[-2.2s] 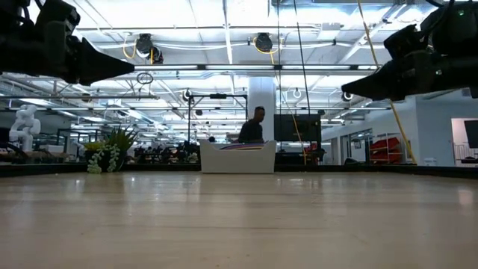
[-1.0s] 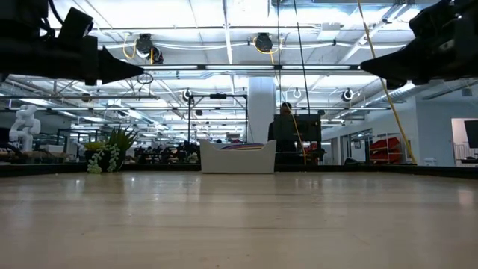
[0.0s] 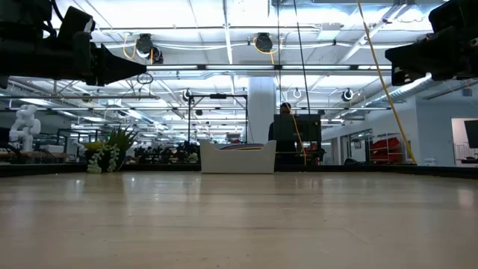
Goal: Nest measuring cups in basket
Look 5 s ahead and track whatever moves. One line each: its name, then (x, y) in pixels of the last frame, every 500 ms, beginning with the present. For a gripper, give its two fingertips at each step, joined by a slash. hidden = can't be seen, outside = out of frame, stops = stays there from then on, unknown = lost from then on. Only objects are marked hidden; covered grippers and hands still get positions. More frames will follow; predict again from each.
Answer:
robot's left gripper: (147, 68)/(147, 68) (147, 69)/(147, 69) (147, 69)/(147, 68) (143, 70)/(143, 70) (136, 63)/(136, 63) (115, 42)/(115, 42) (117, 58)/(117, 58) (116, 77)/(115, 77) stops
robot's right gripper: (389, 66)/(389, 66) (390, 68)/(390, 68) (381, 71)/(381, 71) stops

